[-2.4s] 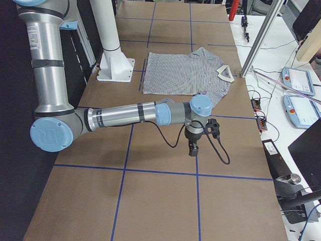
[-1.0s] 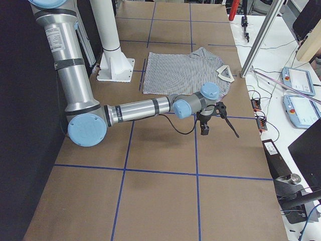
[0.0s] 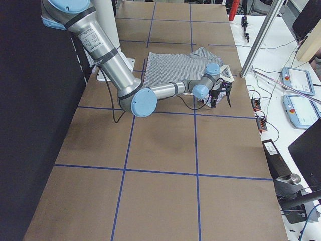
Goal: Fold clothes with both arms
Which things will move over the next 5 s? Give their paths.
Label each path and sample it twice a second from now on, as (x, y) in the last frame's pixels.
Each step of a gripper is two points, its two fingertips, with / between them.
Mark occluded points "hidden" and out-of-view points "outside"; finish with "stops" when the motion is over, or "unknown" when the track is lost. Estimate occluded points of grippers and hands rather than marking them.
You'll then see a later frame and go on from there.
robot's left gripper: outside/(181, 0) outside/(181, 0) outside/(181, 0) outside outside (197, 7)/(195, 9) (204, 19)/(203, 22) (204, 35)/(204, 39) (201, 45)/(201, 49) (201, 47)/(201, 50) (202, 48)/(202, 51)
robot's right gripper: (216, 99)/(214, 107) (214, 103)/(213, 109) (213, 106)/(213, 107) (212, 90)/(212, 90) (212, 81)/(212, 81) (213, 80)/(213, 81) (213, 76)/(212, 78) (210, 63)/(207, 72) (205, 66)/(202, 77) (205, 68)/(202, 78) (204, 70)/(201, 80)

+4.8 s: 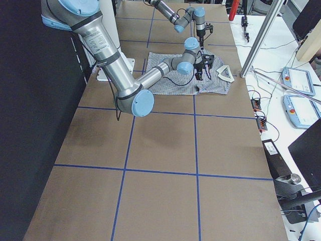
robot's left gripper: (202, 48)/(202, 51) (204, 49)/(204, 50) (207, 54)/(207, 54) (208, 61)/(208, 61) (207, 58)/(208, 61) (195, 48)/(196, 50) (191, 45)/(191, 47) (190, 45)/(191, 47) (190, 44)/(190, 47) (175, 43)/(176, 45) (153, 48)/(155, 52)
robot's right gripper: (204, 69)/(201, 80) (204, 70)/(201, 81) (200, 74)/(197, 85) (196, 74)/(193, 86) (191, 74)/(187, 85) (167, 76)/(162, 85) (149, 83)/(143, 90) (147, 90)/(142, 95) (146, 92)/(145, 93) (146, 89)/(146, 89) (147, 88)/(147, 88)

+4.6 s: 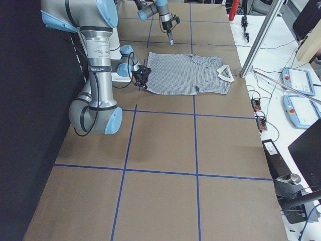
striped polo shirt: (187, 75) (187, 75) (187, 75) (186, 74) (185, 74) (183, 73) (185, 73) (187, 74) (191, 75) (195, 76) (197, 76)
robot's left gripper: (171, 43)/(172, 46) (152, 49)/(153, 53) (150, 51)/(151, 55) (150, 53)/(151, 56) (150, 54)/(150, 54) (147, 50)/(147, 50) (143, 48)/(143, 48) (153, 46)/(153, 46) (179, 45)/(179, 45) (195, 47)/(195, 47) (204, 47)/(204, 47)
robot's right gripper: (147, 89)/(146, 89) (147, 88)/(147, 88) (147, 89)/(147, 89) (147, 89)/(147, 89) (147, 88)/(147, 88) (140, 84)/(140, 84) (135, 80)/(135, 80) (152, 78)/(152, 79) (182, 77)/(182, 77) (205, 80)/(205, 80) (214, 85)/(214, 85)

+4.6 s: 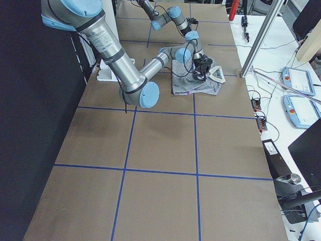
robot's left gripper: (196, 47)/(196, 47) (205, 47)/(205, 47) (207, 49)/(207, 49) (208, 50)/(208, 50) (207, 50)/(208, 50) (207, 49)/(209, 49) (204, 47)/(205, 47) stops
robot's right gripper: (208, 80)/(207, 80) (214, 85)/(214, 85) (215, 90)/(214, 90) (215, 91)/(215, 91) (216, 90)/(215, 90) (218, 84)/(210, 89) (202, 83)/(192, 90) (189, 86)/(180, 93) (186, 88)/(178, 95) (184, 90)/(176, 96) (180, 93)/(178, 94)

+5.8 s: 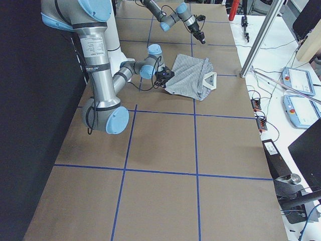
striped polo shirt: (192, 77) (179, 79) (167, 82) (158, 83) (158, 83) (158, 83) (158, 83) (159, 83) (166, 79) (173, 75) (178, 72)
robot's left gripper: (203, 45)/(204, 45) (201, 45)/(203, 45) (197, 46)/(198, 46) (187, 48)/(188, 48) (172, 54)/(174, 55) (165, 57)/(167, 59) (163, 59)/(165, 61) (164, 60)/(164, 61) (168, 56)/(168, 56) (187, 50)/(187, 50) (207, 51)/(207, 51)
robot's right gripper: (166, 88)/(166, 88) (132, 78)/(132, 78) (127, 75)/(123, 77) (150, 65)/(141, 72) (170, 65)/(162, 74) (176, 67)/(167, 76) stops

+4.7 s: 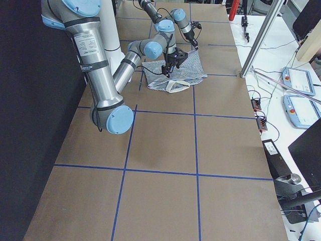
striped polo shirt: (176, 73) (180, 72) (184, 71) stops
robot's left gripper: (196, 50)/(197, 50) (211, 53)/(211, 53) (210, 50)/(212, 51) (203, 41)/(205, 41) (202, 39)/(203, 40) stops
robot's right gripper: (177, 69)/(169, 77) (178, 67)/(170, 76) (179, 63)/(171, 72) (169, 62)/(164, 71) (162, 65)/(161, 73) (161, 65)/(158, 73) (164, 70)/(157, 76) (162, 72)/(155, 77) (162, 74)/(155, 79) (161, 75)/(155, 79) (159, 77)/(156, 79)

